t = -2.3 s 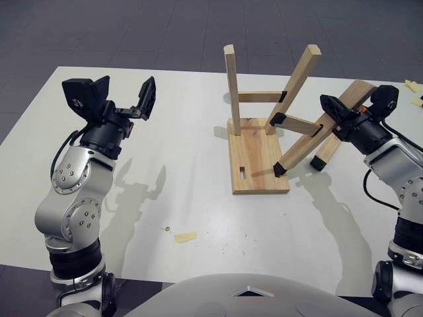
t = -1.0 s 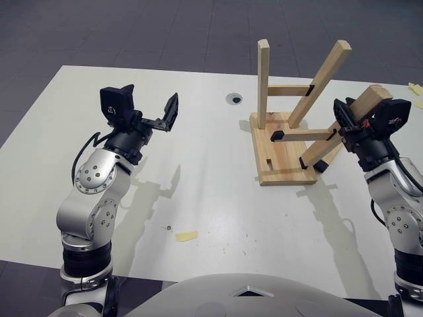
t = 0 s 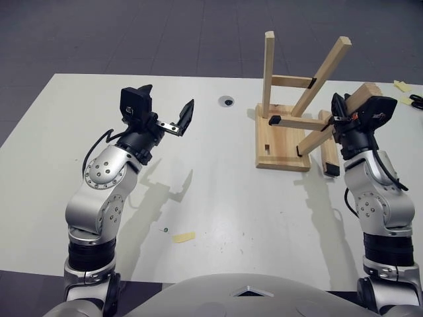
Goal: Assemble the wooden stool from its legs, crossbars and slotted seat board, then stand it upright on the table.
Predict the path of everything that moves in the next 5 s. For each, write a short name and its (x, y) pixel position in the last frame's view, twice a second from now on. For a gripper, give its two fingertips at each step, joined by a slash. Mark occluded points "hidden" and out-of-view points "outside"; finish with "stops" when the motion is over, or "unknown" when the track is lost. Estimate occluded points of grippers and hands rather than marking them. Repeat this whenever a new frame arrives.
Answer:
wooden stool with slotted seat: (290, 108) (285, 104) (280, 99) (278, 98) (279, 98) (281, 98) (292, 99) (305, 102) stops
wooden leg with crossbar: (328, 123) (321, 115) (315, 106) (314, 105) (297, 107) (294, 109) (293, 110) stops
slotted wooden leg with black tip: (329, 143) (330, 142) (332, 142) (334, 142) (334, 142) (334, 143) stops
left gripper: (151, 85)/(194, 99) (153, 83)/(194, 99) (154, 82)/(195, 98) (157, 82)/(198, 98) (162, 85)/(202, 100) (163, 86)/(203, 101) (164, 90)/(203, 104) (164, 95)/(202, 108) (153, 87)/(194, 99) (149, 87)/(190, 99) (144, 89)/(186, 99)
right gripper: (335, 93)/(349, 94) outside outside (320, 11)/(362, 18) (291, 16)/(327, 27) (283, 20)/(315, 34) outside outside (364, 94)/(413, 96) (326, 132)/(363, 130) (322, 154)/(353, 150)

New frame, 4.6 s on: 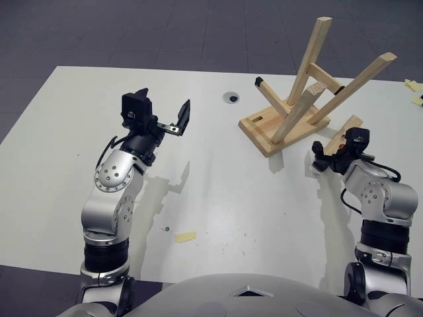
slotted wooden leg with black tip: (338, 142) (337, 141) (337, 139) (332, 137) (342, 92) (352, 47) (362, 2) (282, 25) (232, 64) (221, 87) (211, 93)
left gripper: (148, 88)/(189, 99) (143, 89)/(185, 99) (149, 92)/(190, 103) (149, 94)/(190, 104) (139, 63)/(163, 74) (130, 31)/(136, 44) (120, 0)/(109, 13) (161, 0)/(161, 30) (184, 19)/(186, 62) (191, 32)/(187, 64) (184, 40)/(179, 63)
right gripper: (316, 142)/(351, 139) (323, 157)/(354, 153) (317, 150)/(352, 145) (324, 149)/(342, 146) (330, 99)/(354, 97) (337, 50)/(365, 49) (344, 0)/(377, 0) (285, 52)/(313, 32) (251, 99)/(271, 74) (245, 121)/(260, 98) (242, 128)/(258, 104)

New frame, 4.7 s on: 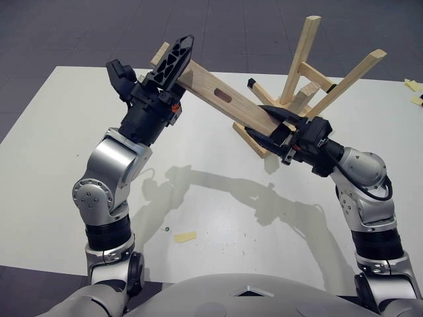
wooden stool with slotted seat: (299, 101) (299, 101) (299, 101) (300, 100) (300, 99) (300, 99) (301, 101) (287, 106) (273, 111) (266, 113) (263, 112)
wooden leg with crossbar: (286, 112) (286, 112) (287, 111) (295, 109) (305, 107) (302, 110) (291, 112) (281, 120) (272, 128) (265, 131) (260, 131)
slotted wooden leg with black tip: (220, 94) (204, 93) (174, 84) (111, 61) (145, 89) (152, 98) (171, 98) (179, 91) (187, 84) (194, 84) (200, 90)
left gripper: (192, 36)/(186, 61) (178, 43)/(174, 65) (147, 41)/(146, 62) (79, 17)/(83, 40) (135, 50)/(126, 59) (143, 61)/(132, 68) (166, 60)/(153, 67) (177, 53)/(164, 60) (187, 45)/(174, 52) (197, 47)/(184, 52) (206, 56)/(193, 57)
right gripper: (245, 128)/(259, 106) (241, 128)/(257, 103) (240, 125)/(261, 98) (263, 105)/(296, 76) (332, 43)/(364, 35) (308, 100)/(332, 92) (296, 104)/(317, 97) (287, 114)/(307, 103) (277, 123)/(297, 110) (270, 128)/(289, 113) (264, 130)/(282, 114)

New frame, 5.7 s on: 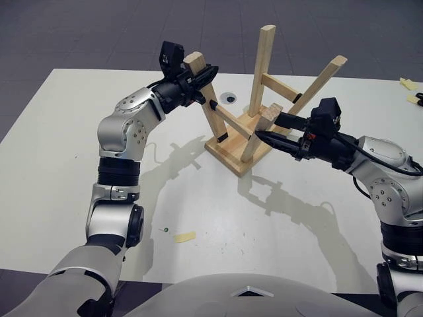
wooden stool with slotted seat: (259, 112) (252, 110) (256, 117) (260, 119) (258, 119) (258, 119) (258, 124) (258, 127) stops
wooden leg with crossbar: (254, 131) (252, 130) (262, 138) (269, 141) (272, 140) (272, 140) (279, 145) (284, 148) stops
slotted wooden leg with black tip: (208, 98) (204, 101) (209, 113) (214, 116) (212, 116) (212, 116) (215, 125) (217, 130) stops
left gripper: (218, 67)/(206, 65) (214, 71)/(203, 67) (218, 83)/(208, 79) (225, 87)/(215, 83) (225, 109)/(208, 102) (192, 31)/(222, 29) (193, 37)/(236, 45) (173, 31)/(215, 31) (198, 10)/(244, 23) (224, 17)/(271, 41) (219, 30)/(264, 50)
right gripper: (255, 133)/(272, 116) (252, 129)/(264, 114) (245, 143)/(257, 128) (247, 135)/(264, 122) (276, 55)/(295, 58) (280, 42)/(301, 44) (275, 48)/(294, 50) (323, 36)/(325, 53) (361, 9)/(359, 20) (343, 16)/(348, 15) (310, 42)/(319, 41)

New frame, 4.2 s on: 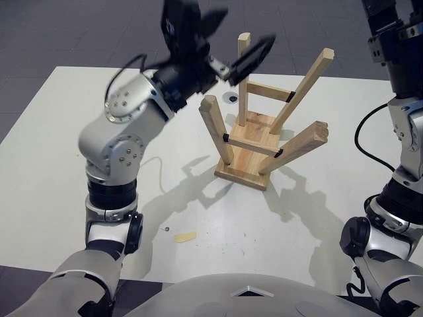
wooden stool with slotted seat: (258, 127) (258, 128) (259, 128) (260, 128) (261, 127) (261, 125) (262, 128) (263, 132) (264, 137) (250, 144) (235, 152)
wooden leg with crossbar: (284, 148) (284, 148) (285, 147) (287, 147) (288, 145) (290, 143) (279, 148) (260, 156) (241, 165) (215, 167) (188, 170)
slotted wooden leg with black tip: (217, 130) (219, 131) (221, 131) (222, 131) (224, 130) (225, 129) (222, 126) (217, 121) (211, 117) (201, 117) (190, 117)
left gripper: (227, 9)/(275, 36) (222, 22)/(268, 45) (217, 35)/(262, 53) (211, 50)/(253, 63) (198, 73)/(238, 82) (185, 95)/(222, 101) (172, 105)/(208, 110) (158, 106)/(194, 111) (145, 106)/(180, 112) (161, 139)/(182, 162) (177, 172)/(185, 211)
right gripper: (364, 0)/(366, 0) (330, 26)/(336, 25) (296, 53)/(307, 51) (272, 79)/(287, 76) (288, 102)/(301, 99) (303, 125)/(316, 122) (306, 149)/(317, 144) (300, 173)/(311, 166) (293, 197)/(304, 188) (284, 196)/(296, 185) (274, 195)/(287, 182)

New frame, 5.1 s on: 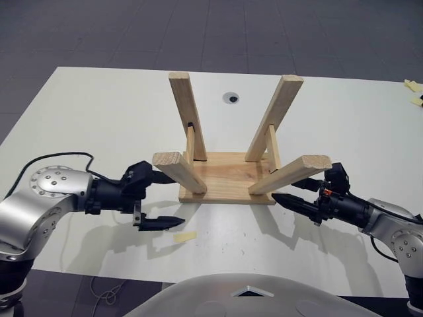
wooden stool with slotted seat: (233, 153) (235, 152) (237, 151) (233, 152) (229, 154) (226, 156) (226, 156) (229, 155) (239, 149) (240, 98) (233, 78)
wooden leg with crossbar: (183, 170) (188, 170) (192, 170) (192, 154) (191, 137) (191, 124) (191, 124) (193, 124) (200, 117) hidden hidden
slotted wooden leg with black tip: (188, 117) (188, 118) (188, 118) (191, 131) (195, 144) (198, 155) (198, 155) (200, 155) (202, 153) (196, 134) (196, 106)
left gripper: (180, 178)/(185, 221) (197, 175)/(202, 205) (213, 172)/(219, 190) (183, 143)/(191, 154) (153, 114)/(163, 118) (117, 100)/(138, 105) (159, 152)/(171, 188) (175, 169)/(182, 192) (183, 171)/(189, 186) (171, 99)/(185, 104) (139, 58)/(141, 41)
right gripper: (272, 195)/(286, 182) (269, 190)/(281, 179) (267, 186)/(276, 176) (278, 168)/(286, 161) (290, 151)/(296, 145) (319, 136)/(325, 135) (278, 218)/(285, 181) (259, 210)/(268, 184) (270, 199)/(281, 185) (296, 113)/(306, 114) (378, 17)/(364, 43)

